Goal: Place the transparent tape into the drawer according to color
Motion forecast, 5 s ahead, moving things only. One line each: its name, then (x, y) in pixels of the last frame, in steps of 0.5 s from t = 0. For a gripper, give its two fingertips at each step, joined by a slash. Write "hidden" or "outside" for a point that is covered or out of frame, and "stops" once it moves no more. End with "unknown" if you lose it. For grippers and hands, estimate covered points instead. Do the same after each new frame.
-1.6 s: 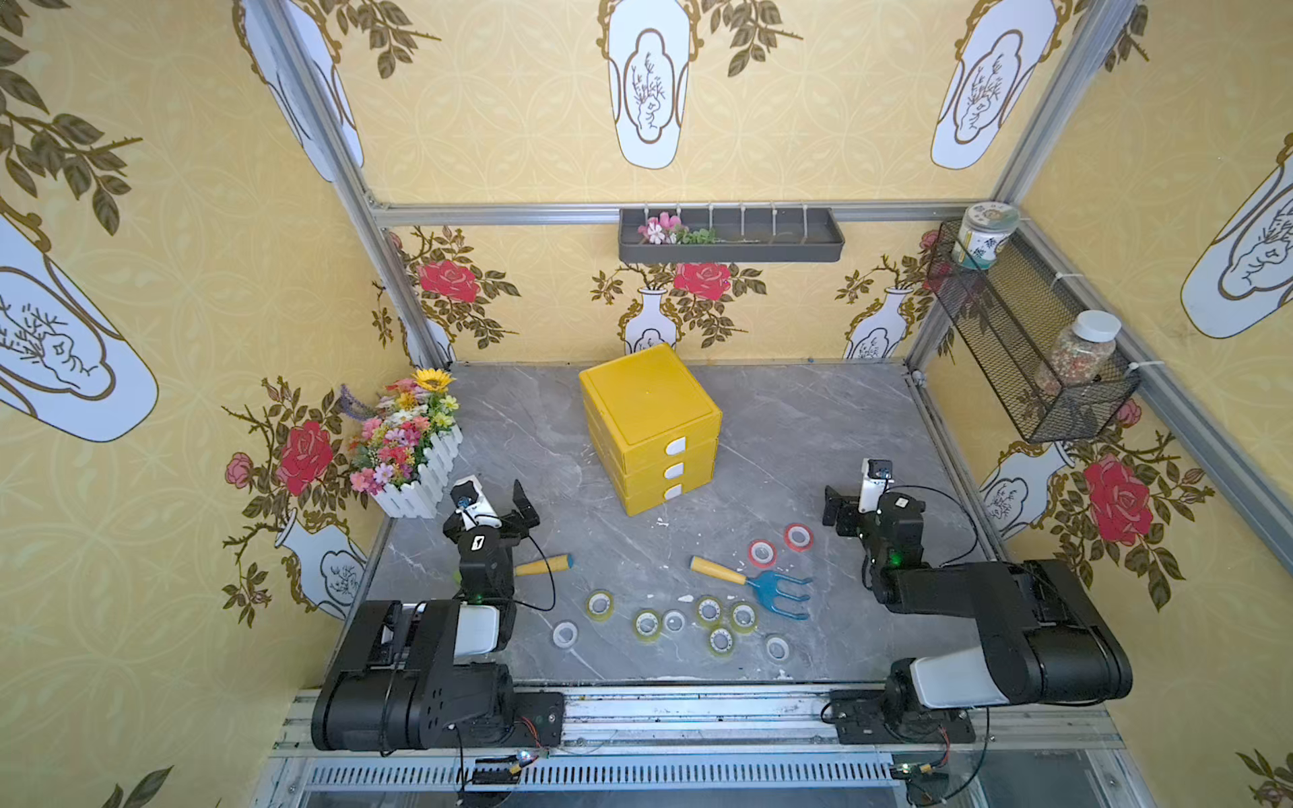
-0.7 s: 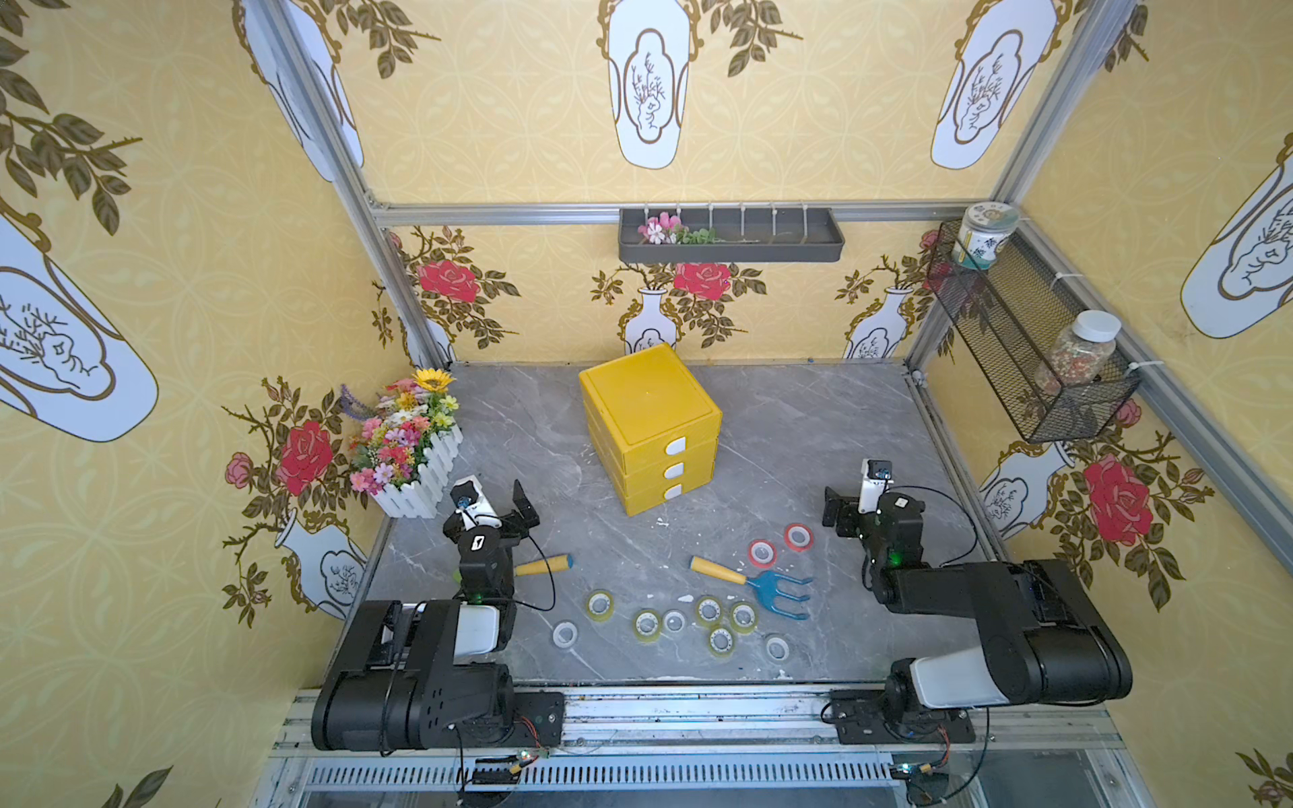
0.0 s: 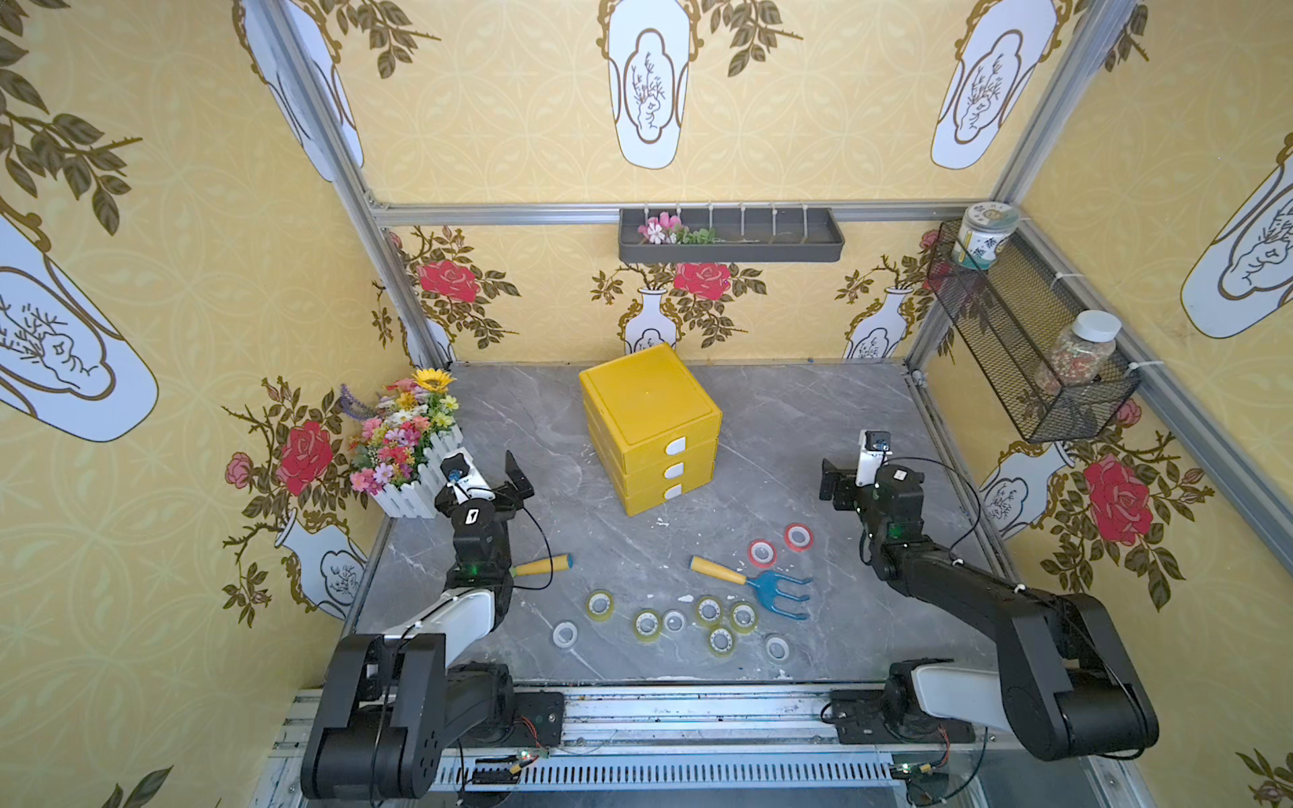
left gripper: (463, 454)/(509, 450) (490, 418)/(535, 406) (517, 382)/(562, 362) (531, 382)/(570, 368) (550, 367)/(588, 358) (586, 352)/(619, 358) (596, 392)/(612, 414) stops
right gripper: (820, 497)/(824, 461) (795, 494)/(801, 463) (770, 491)/(778, 465) (717, 491)/(713, 467) (717, 486)/(712, 462) (708, 481)/(701, 458) (683, 475)/(671, 448) (677, 469)/(669, 446) (676, 456)/(669, 438) (675, 443)/(669, 430) (683, 444)/(677, 433)

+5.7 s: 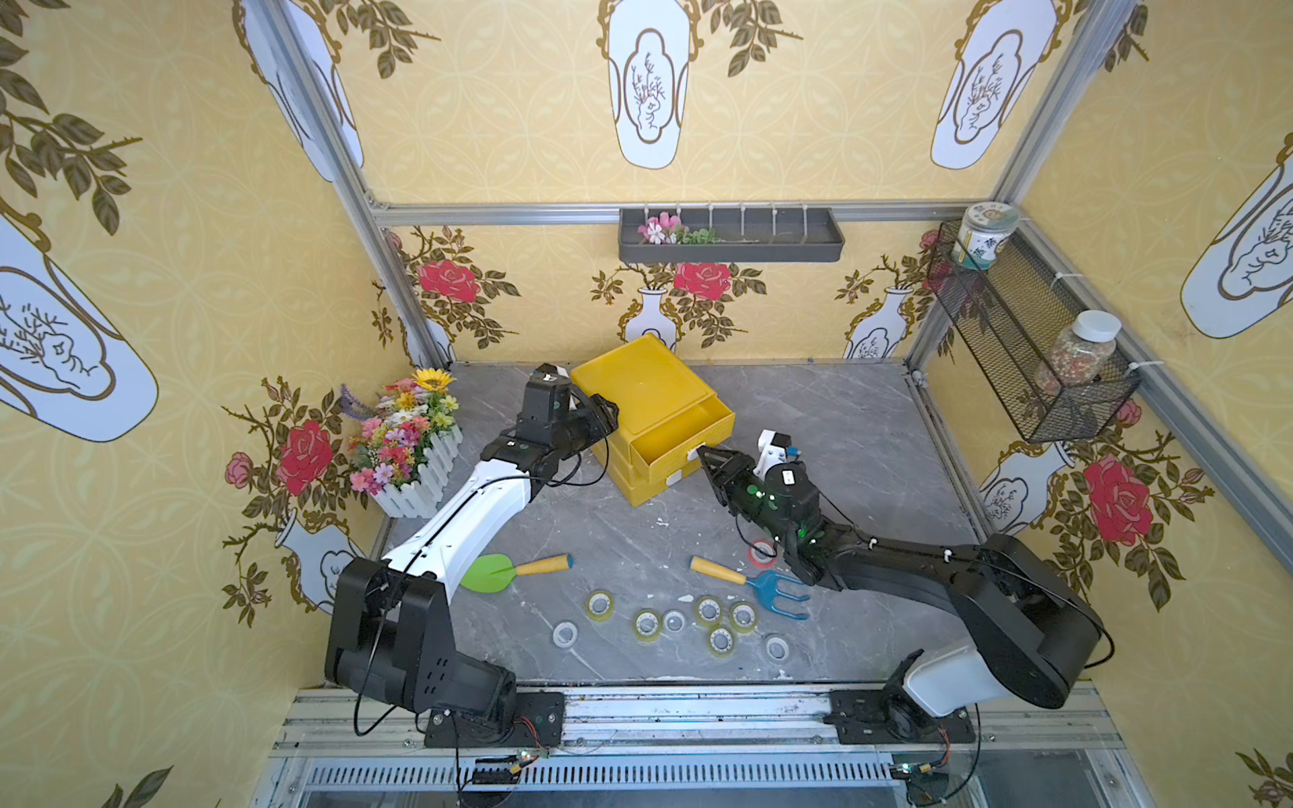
yellow drawer with white handle: (667, 424) (664, 421) (660, 415) (649, 405) (648, 405) (663, 420) (681, 436) stops
left gripper: (602, 396)/(618, 420) (602, 395)/(618, 419) (602, 394)/(618, 418) (601, 394)/(617, 418) (601, 394)/(617, 418) (602, 394)/(618, 418) (602, 393)/(618, 418) (602, 391)/(619, 418) (595, 395)/(613, 423) (568, 414)/(588, 440) (551, 422)/(571, 451)
right gripper: (703, 459)/(697, 448) (705, 461)/(699, 446) (690, 451)/(684, 436) (680, 437)/(676, 424) (680, 433)/(676, 422) (695, 447)/(691, 437) (712, 465)/(708, 454) (732, 477)/(724, 457) (737, 513)/(730, 495) (675, 612)/(693, 632) (638, 618)/(660, 638)

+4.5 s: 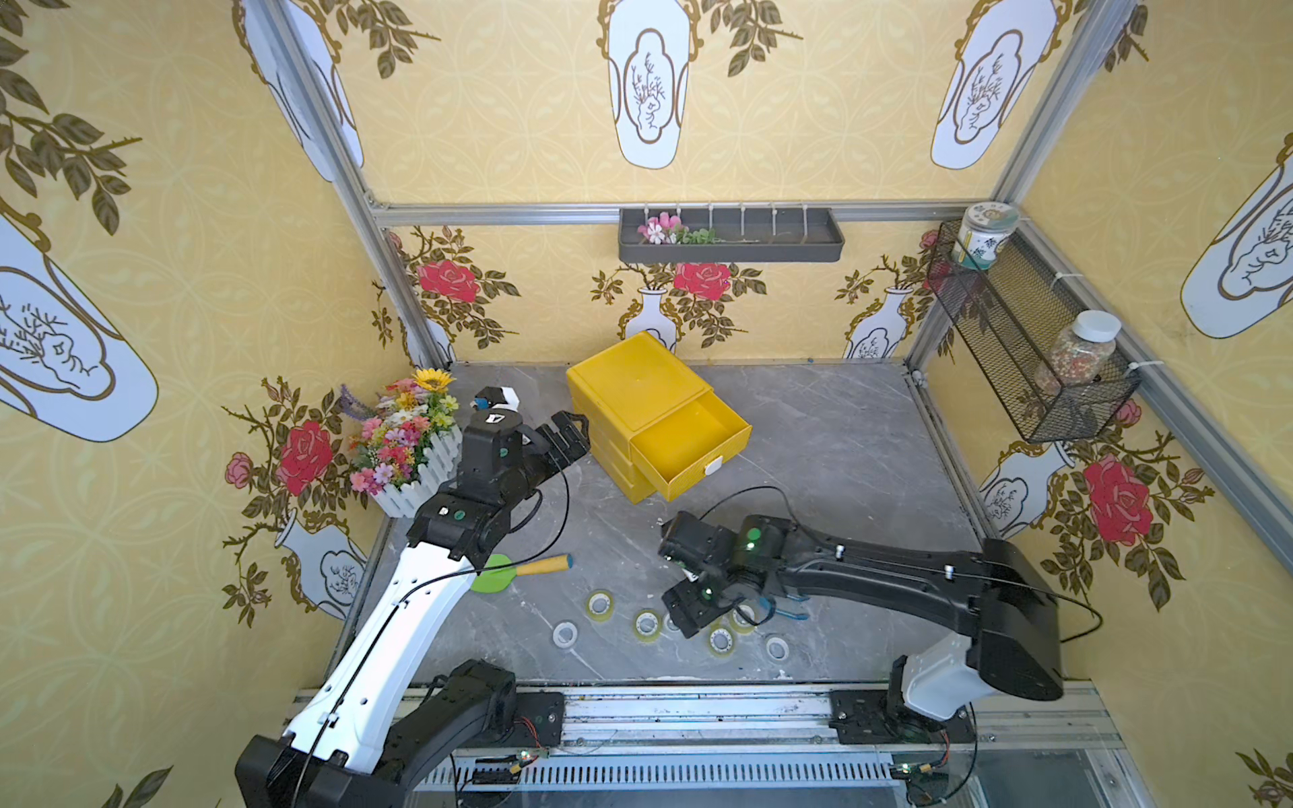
yellow tape roll: (646, 624) hidden hidden hidden hidden hidden hidden (701, 440) stops
left gripper: (568, 414)/(588, 440) (551, 422)/(571, 451) (547, 424)/(567, 456) (549, 427)/(570, 459) (560, 439)/(579, 470) (571, 452)/(588, 481) (579, 459)/(595, 489) (588, 464)/(604, 496) (618, 516)/(629, 550) (622, 560)/(628, 590) (612, 586)/(616, 612)
right gripper: (675, 612)/(693, 632) (638, 618)/(660, 638) (631, 620)/(650, 638) (634, 610)/(651, 626) (657, 513)/(671, 532) (678, 437)/(688, 457) (681, 426)/(690, 449) (678, 410)/(688, 446) (690, 472)/(706, 507) (703, 505)/(721, 541) (705, 503)/(721, 539)

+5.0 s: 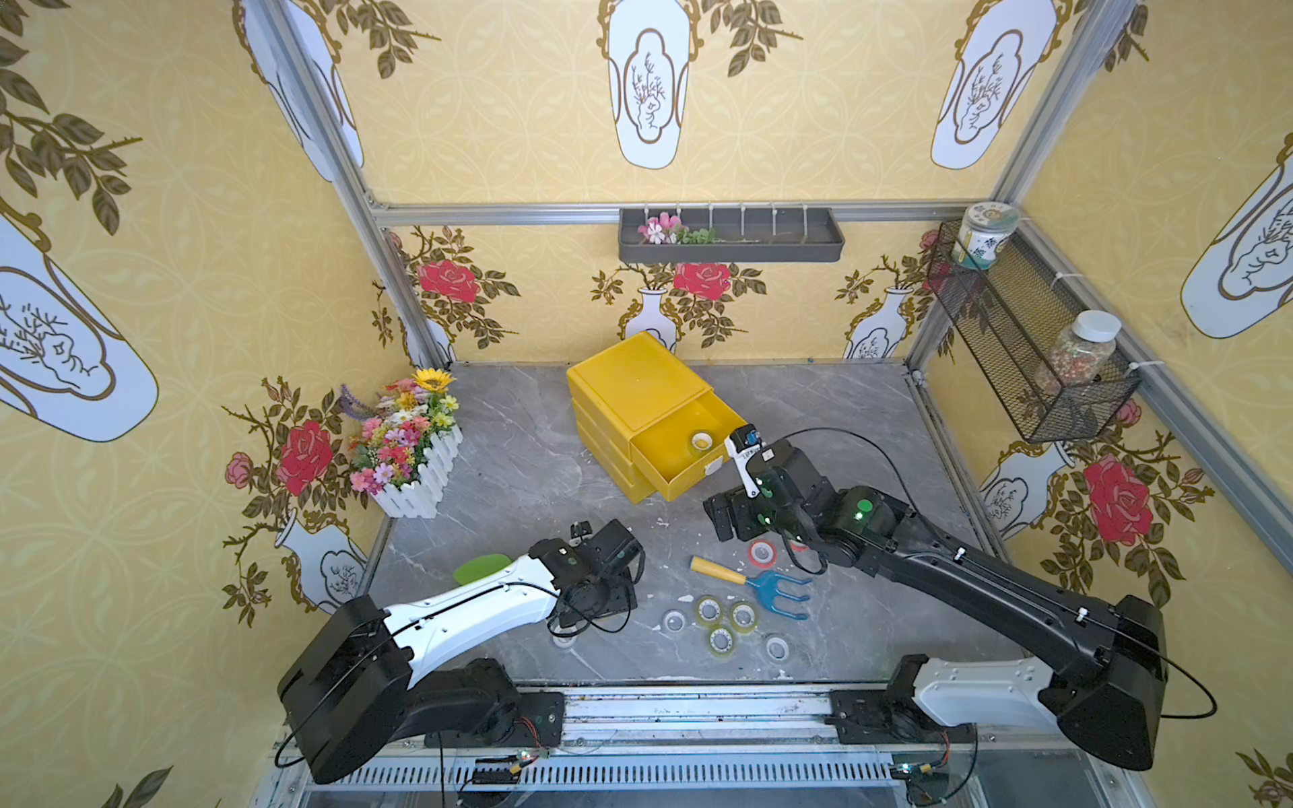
left gripper: (612, 586)/(616, 612) (602, 593)/(606, 616) (600, 592)/(604, 614) (624, 538)/(629, 560) (643, 479)/(647, 501) (677, 440)/(680, 462) (692, 425)/(694, 450) (695, 406)/(699, 438) (657, 419)/(663, 459) (600, 461)/(608, 505) (594, 471)/(602, 513)
right gripper: (705, 503)/(721, 539) (709, 501)/(725, 539) (711, 501)/(727, 539) (715, 499)/(729, 538) (718, 498)/(732, 537) (725, 496)/(737, 534) (731, 492)/(743, 532) (737, 486)/(749, 528) (709, 532)/(726, 569) (659, 604)/(685, 636) (655, 618)/(681, 642)

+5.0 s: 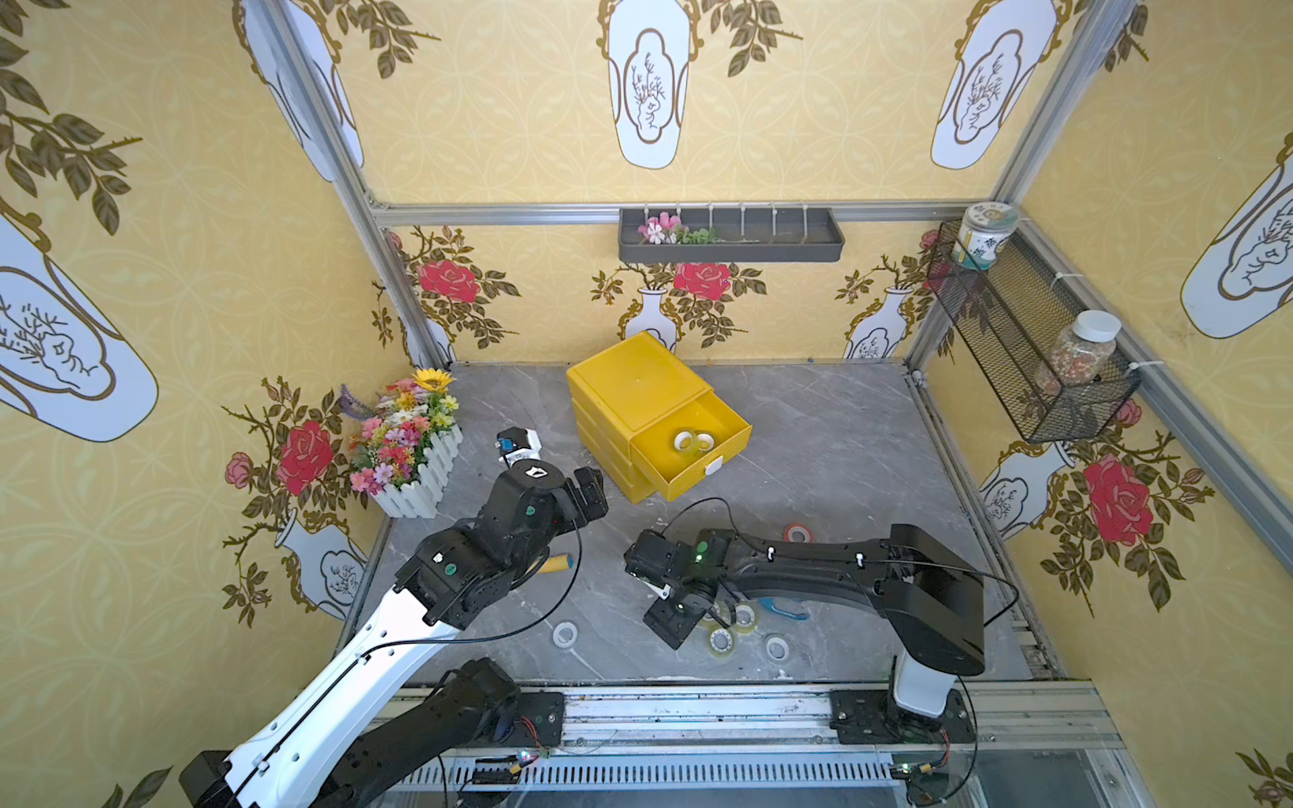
left gripper: (594, 471)/(602, 513) (590, 471)/(598, 515) (591, 471)/(599, 515) (593, 471)/(601, 515) (594, 471)/(602, 515) (596, 471)/(604, 515) (598, 472)/(606, 517) (598, 473)/(606, 517) (602, 478)/(610, 521) (610, 488)/(617, 530) (627, 499)/(632, 541)
right gripper: (655, 618)/(681, 642) (657, 618)/(681, 640) (661, 617)/(681, 637) (665, 616)/(681, 634) (663, 615)/(682, 635) (658, 617)/(682, 640) (681, 610)/(704, 634) (695, 608)/(712, 627) (696, 565)/(712, 585) (682, 473)/(695, 495) (678, 423)/(689, 446)

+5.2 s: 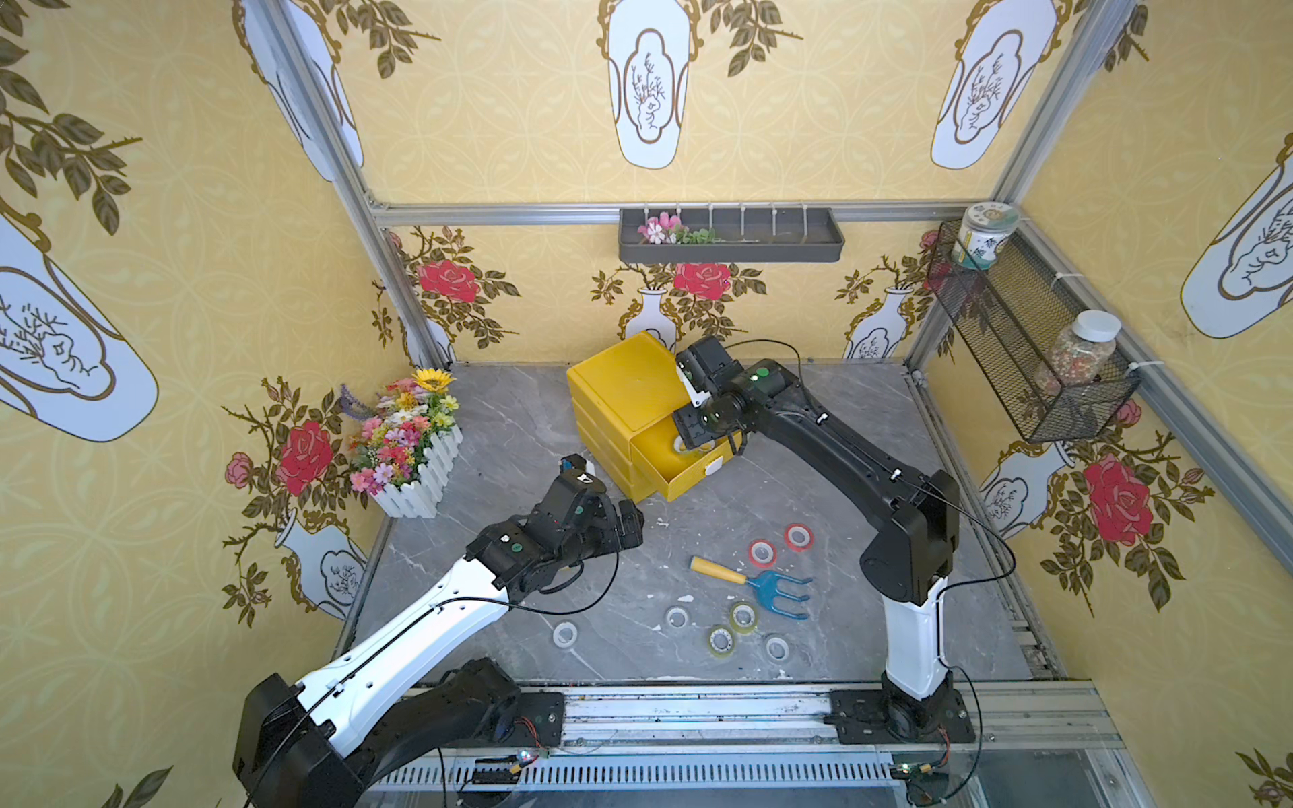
left gripper: (636, 503)/(640, 545) (670, 525)/(669, 569) (719, 557)/(709, 597) (768, 594)/(747, 624) (762, 608)/(741, 632) (752, 610)/(737, 628) (750, 604)/(735, 622) (738, 536)/(726, 557) (727, 468)/(717, 492) (717, 448)/(708, 473) (706, 440)/(699, 466)
right gripper: (681, 420)/(691, 444) (695, 409)/(706, 447) (766, 446)/(768, 485) (796, 457)/(792, 495) stops

